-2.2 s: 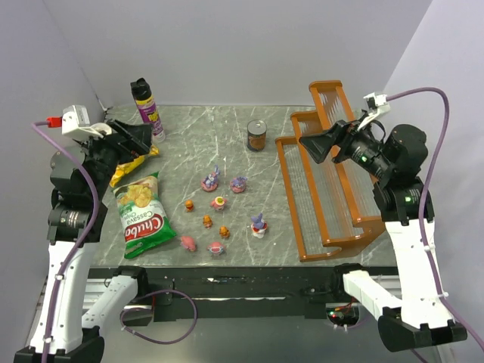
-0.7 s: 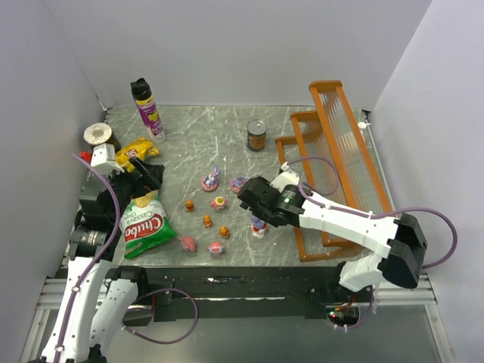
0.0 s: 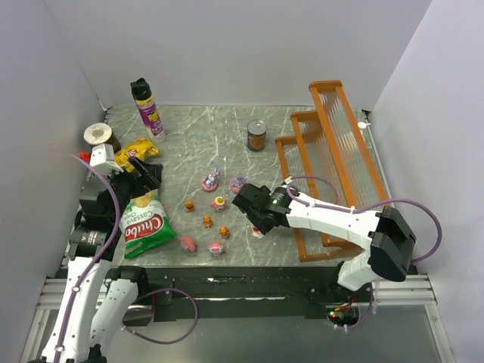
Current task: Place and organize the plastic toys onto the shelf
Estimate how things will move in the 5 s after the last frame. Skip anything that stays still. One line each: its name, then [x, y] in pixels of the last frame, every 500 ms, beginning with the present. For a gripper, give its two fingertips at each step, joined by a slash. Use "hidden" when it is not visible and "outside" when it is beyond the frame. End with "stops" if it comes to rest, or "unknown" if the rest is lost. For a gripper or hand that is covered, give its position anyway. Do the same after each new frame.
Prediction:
purple figure on red and white cake toy: [259, 226] [259, 226] [259, 226] hidden [269, 211] [295, 215] [309, 228] [309, 235] [313, 237] stops
robot's right gripper: [246, 209]/[259, 223] [250, 213]/[258, 223] [252, 216]/[259, 223] [262, 222]/[262, 222] [274, 215]/[274, 215] [310, 221]/[310, 221] [315, 225]/[316, 225] [316, 235]/[316, 235] [315, 236]/[320, 236] stops

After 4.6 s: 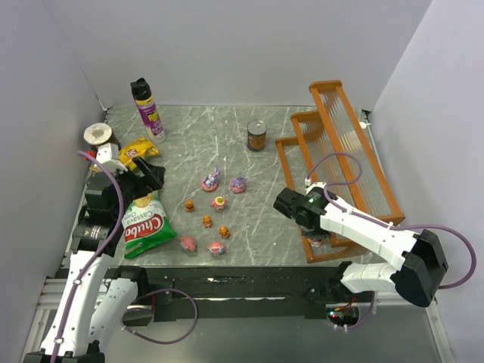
robot's right gripper: [318, 234]/[323, 234] [315, 233]/[320, 233] [316, 232]/[319, 232] [317, 232]/[320, 233] [306, 228]/[324, 233] [298, 218]/[316, 222] [287, 211]/[306, 211] [285, 208]/[302, 206] [287, 216]/[304, 214] [294, 218]/[304, 217] [295, 218]/[301, 217]

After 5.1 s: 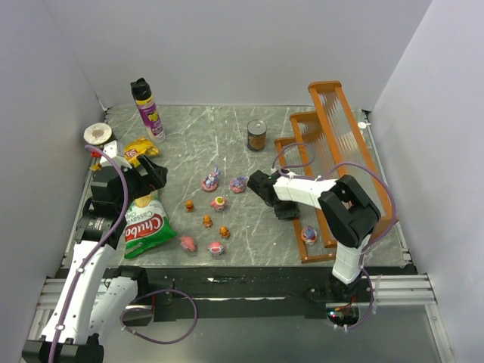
purple figure on red and white cake toy: [309, 235] [304, 235] [298, 234] [298, 234] stops
purple figure lying on pink donut toy: [238, 185] [238, 185] [238, 185] [238, 185] [238, 185] [238, 185] [238, 185] [238, 182] [252, 179] [278, 175] [292, 183]
robot's right gripper: [292, 217]/[298, 216] [288, 217]/[295, 216] [268, 203]/[281, 201] [247, 196]/[268, 187] [238, 184]/[253, 170] [238, 183]/[247, 174] [236, 180]/[243, 172] [239, 176]/[240, 175] [252, 179]/[254, 178] [280, 170]/[282, 169] [294, 177]/[296, 177]

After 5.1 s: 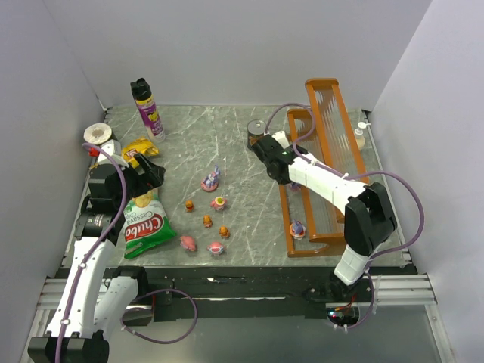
robot's left gripper: [140, 177]/[162, 168] [140, 177]/[162, 168] [140, 177]/[162, 168] [140, 178]/[163, 168] [140, 178]/[163, 168] [142, 177]/[164, 167] [144, 175]/[165, 166] [141, 174]/[162, 165] [143, 177]/[163, 169] [147, 183]/[167, 173] [149, 184]/[169, 174]
robot's right gripper: [294, 178]/[296, 177] [294, 184]/[296, 184] [294, 185]/[295, 184] [292, 186]/[297, 184] [287, 186]/[298, 183] [281, 183]/[293, 179] [254, 179]/[269, 174] [232, 179]/[250, 173] [216, 174]/[231, 169] [215, 168]/[228, 164] [216, 169]/[225, 166]

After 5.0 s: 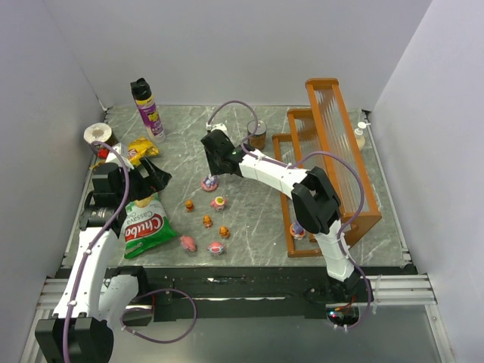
purple bunny sitting on pink donut toy: [211, 181] [211, 181] [218, 177] [250, 162] [274, 160] [272, 164] [267, 167] hidden hidden hidden hidden
robot's right gripper: [215, 169]/[225, 166] [218, 171]/[224, 169] [226, 167]/[226, 167] [260, 152]/[260, 152] [285, 151]/[285, 151] [283, 155]/[283, 155] [279, 159]/[279, 159] [277, 152]/[277, 152] [298, 147]/[298, 147] [296, 150]/[296, 150] [298, 154]/[298, 154]

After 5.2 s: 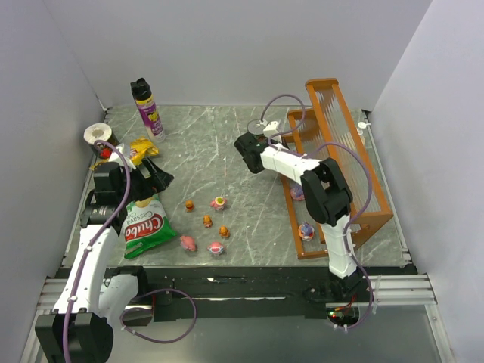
robot's left gripper: [152, 185]/[171, 176] [152, 185]/[171, 176] [152, 185]/[171, 176] [152, 185]/[171, 176] [152, 185]/[171, 176] [157, 183]/[175, 175] [193, 171]/[210, 166] [182, 175]/[202, 171] stops
robot's right gripper: [298, 157]/[298, 157] [295, 157]/[295, 157] [293, 157]/[296, 157] [290, 159]/[300, 158] [286, 161]/[298, 160] [284, 156]/[291, 156] [286, 157]/[292, 157] [291, 169]/[291, 169] [299, 169]/[299, 169] [301, 169]/[301, 169] [300, 164]/[300, 164]

